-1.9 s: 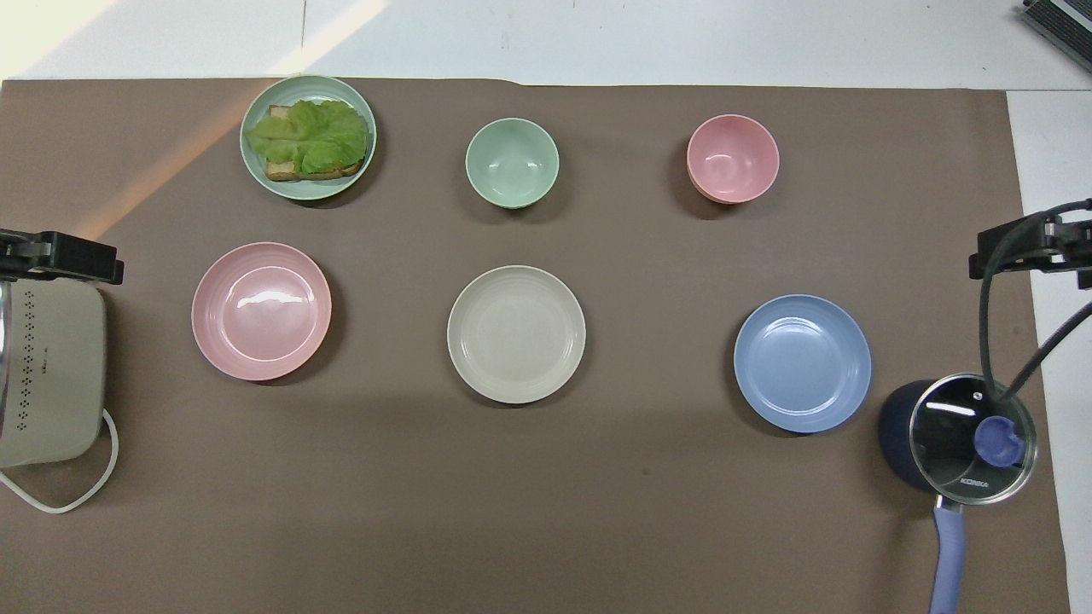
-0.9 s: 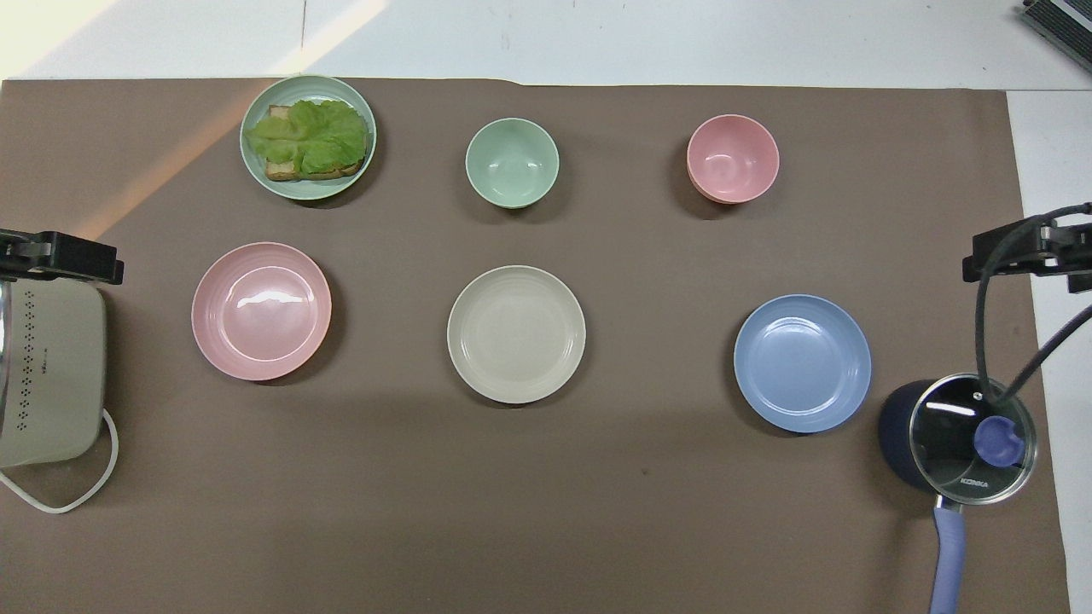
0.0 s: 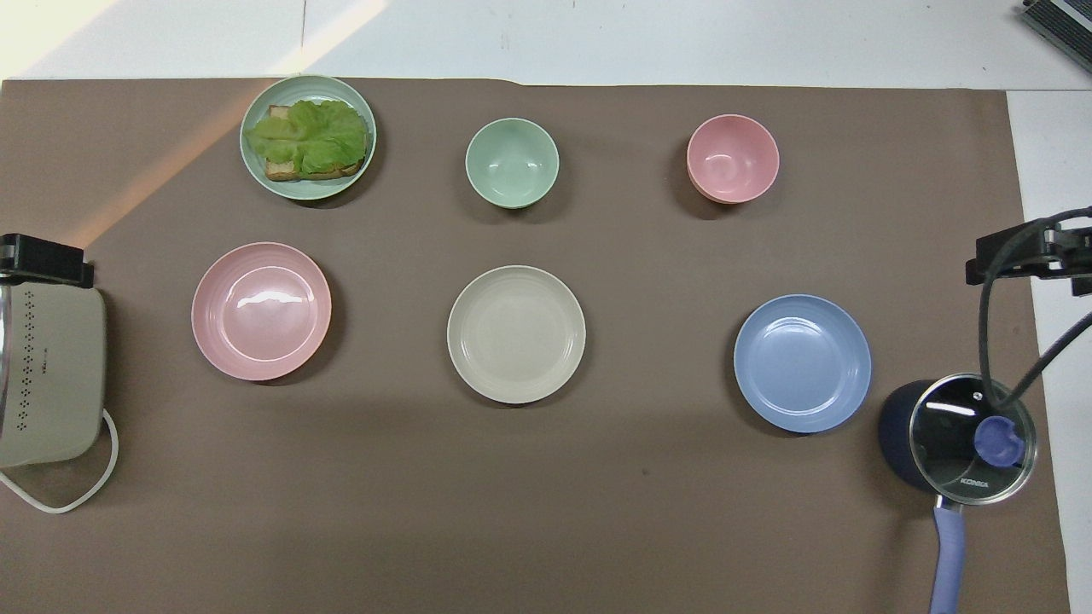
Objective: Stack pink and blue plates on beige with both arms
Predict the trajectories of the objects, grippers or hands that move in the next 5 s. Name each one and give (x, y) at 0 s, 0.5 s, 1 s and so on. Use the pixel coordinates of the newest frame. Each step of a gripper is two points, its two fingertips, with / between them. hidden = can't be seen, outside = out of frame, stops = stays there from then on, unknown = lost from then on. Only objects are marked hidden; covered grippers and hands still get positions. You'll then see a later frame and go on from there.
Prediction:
robot's left gripper: (78, 281)/outside (103, 306)/(13, 313) (103, 306)/(13, 313) (106, 309)/(17, 316) (158, 320)/(82, 328) (197, 320)/(132, 331) (216, 324)/(155, 335) (227, 333)/(168, 347) (211, 340)/(196, 343) (192, 338)/(189, 339) (182, 331)/(178, 333)

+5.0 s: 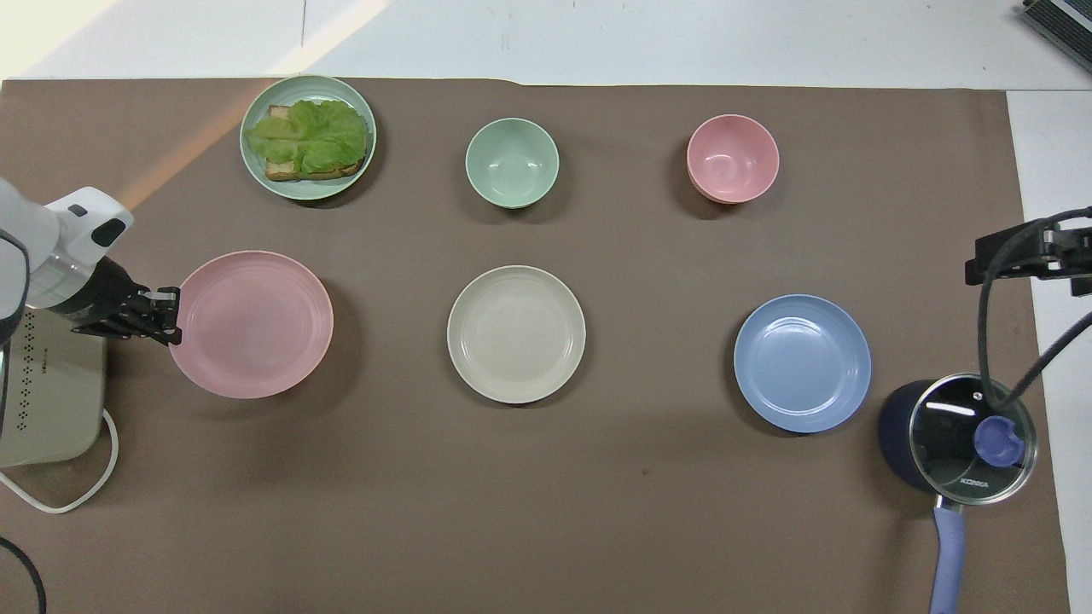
pink plate: (251, 324) (392, 314) (439, 314) (502, 326) (514, 331) stops
blue plate: (802, 363) (802, 363) (802, 363) (802, 363) (802, 363) (802, 363) (802, 363) (802, 363) (802, 363) (795, 364) (766, 364)
robot's left gripper: (182, 331)/(178, 333) (334, 336)/(330, 338) (422, 342)/(419, 344) (451, 340)/(448, 341) (465, 326)/(419, 343) (370, 287)/(309, 305) (209, 247)/(132, 257) (151, 247)/(59, 250) (119, 253)/(21, 255) stops
robot's right gripper: (1077, 284)/(977, 273) (1075, 284)/(975, 273) (1074, 284)/(974, 273) (1074, 284)/(974, 273) (1074, 284)/(974, 273) (1069, 281)/(970, 270) (978, 296)/(899, 294) (921, 336)/(859, 337) (890, 359)/(843, 363) (859, 365)/(849, 365) (833, 355)/(830, 355)

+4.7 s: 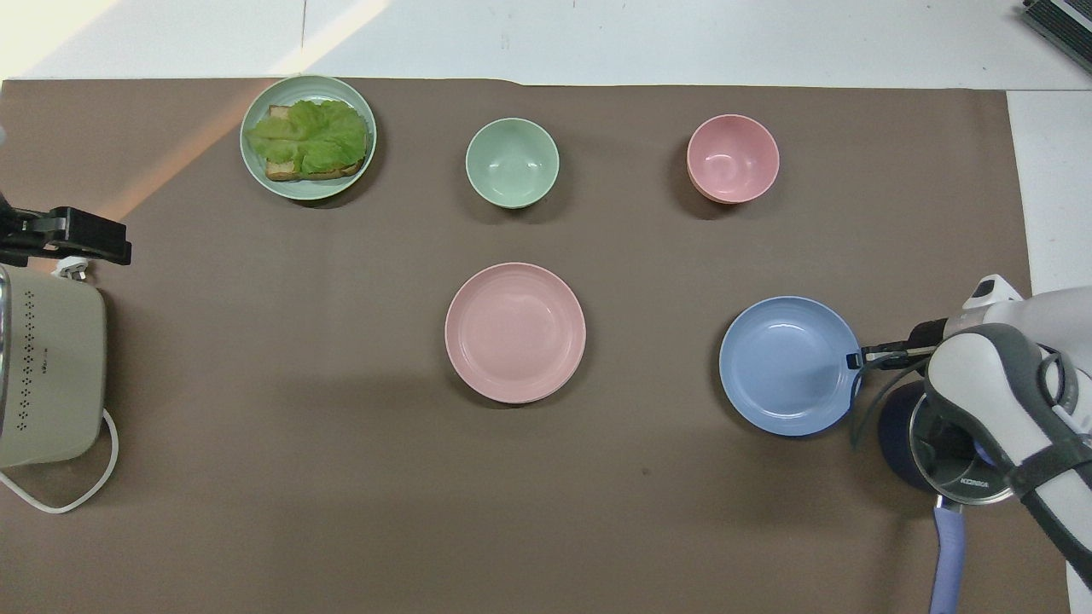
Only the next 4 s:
blue plate: (790, 365) (749, 363) (634, 329) (528, 315) (509, 326) (514, 329) stops
robot's right gripper: (853, 362)/(851, 362) (780, 355)/(777, 355) (635, 317)/(633, 317) (586, 325)/(583, 324) (583, 332)/(580, 332) (604, 333)/(575, 331) (749, 289)/(676, 283) (978, 263)/(883, 257) (1025, 277)/(924, 269)

